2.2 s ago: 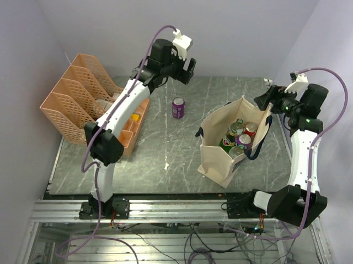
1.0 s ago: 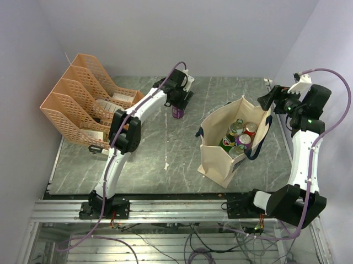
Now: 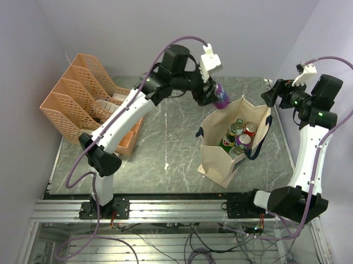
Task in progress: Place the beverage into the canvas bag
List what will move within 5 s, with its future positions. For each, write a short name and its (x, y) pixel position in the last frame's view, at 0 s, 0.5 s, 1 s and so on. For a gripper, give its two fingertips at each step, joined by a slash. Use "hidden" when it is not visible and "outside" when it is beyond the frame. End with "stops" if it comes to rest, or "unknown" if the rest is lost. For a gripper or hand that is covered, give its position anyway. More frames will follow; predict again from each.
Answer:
purple soda can: (220, 96) (232, 129) (234, 143) hidden hidden hidden hidden hidden hidden hidden hidden
left gripper: (213, 102)/(221, 90) (226, 132)/(237, 123) (227, 144)/(240, 138) (227, 159)/(240, 153) (226, 159)/(239, 154) (224, 160)/(238, 156) (223, 161)/(236, 157) (222, 161)/(236, 157) (223, 162)/(236, 158) (223, 163)/(236, 159) (224, 159)/(237, 155)
right gripper: (269, 106)/(262, 96) (268, 112)/(260, 102) (269, 118)/(260, 106) (268, 124)/(260, 111) (266, 126)/(260, 113) (266, 127)/(260, 114) stops

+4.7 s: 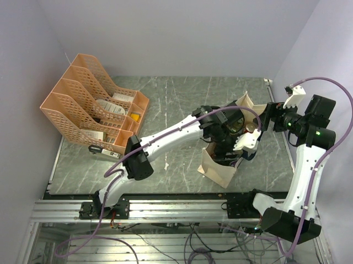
purple soda can: hidden (232, 148) (225, 145) (220, 143) (217, 140) (216, 138) (217, 139) (223, 142) (230, 147) (232, 151) (233, 155)
left gripper: (223, 164)/(237, 160) (225, 153)/(238, 148) (219, 147)/(232, 141) (214, 146)/(227, 139) (211, 142)/(223, 135) (210, 141)/(222, 133) (211, 142)/(223, 135) (217, 143)/(228, 136) (223, 149)/(235, 142) (226, 155)/(238, 147) (226, 158)/(239, 152)
right gripper: (264, 131)/(260, 117) (268, 127)/(262, 115) (272, 132)/(263, 122) (265, 142)/(255, 130) (256, 160)/(242, 148) (250, 167)/(235, 158) (246, 169)/(230, 162) (238, 165)/(230, 161) (234, 164)/(231, 161) (234, 165)/(232, 163) (234, 167)/(232, 165)

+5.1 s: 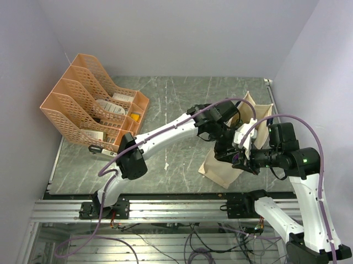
left gripper: (227, 160)/(239, 153) (226, 162)/(239, 156) (225, 163)/(237, 158) (224, 164)/(237, 159) (224, 164)/(238, 159) (223, 162)/(239, 158) (219, 155)/(235, 150) (214, 139)/(228, 134) (194, 110)/(208, 102) (148, 86)/(158, 67) (112, 81)/(118, 67)
right gripper: (234, 168)/(232, 166) (234, 170)/(232, 168) (234, 173)/(233, 170) (235, 173)/(233, 170) (235, 171)/(234, 169) (236, 169)/(234, 167) (237, 169)/(235, 167) (243, 173)/(232, 167) (245, 157)/(231, 144) (247, 114)/(245, 100) (261, 102)/(262, 86)

